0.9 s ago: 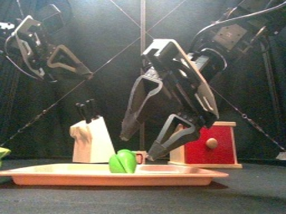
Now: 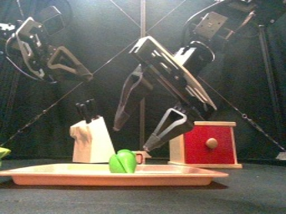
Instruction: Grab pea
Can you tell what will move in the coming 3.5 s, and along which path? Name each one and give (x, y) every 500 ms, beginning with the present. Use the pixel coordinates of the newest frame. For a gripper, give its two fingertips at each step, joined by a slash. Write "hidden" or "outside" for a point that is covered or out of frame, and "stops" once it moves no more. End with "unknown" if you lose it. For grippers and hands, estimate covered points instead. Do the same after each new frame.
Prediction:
green toy pea pod: (123, 163) (123, 163) (123, 163) (121, 163) (118, 163) (123, 163) (133, 163) (144, 164)
right gripper: (115, 130)/(145, 150) (124, 133)/(154, 149) (130, 142)/(161, 152) (126, 148)/(158, 153) (114, 138)/(147, 146) (109, 158)/(144, 163) (112, 171)/(142, 171) (122, 173)/(142, 168)

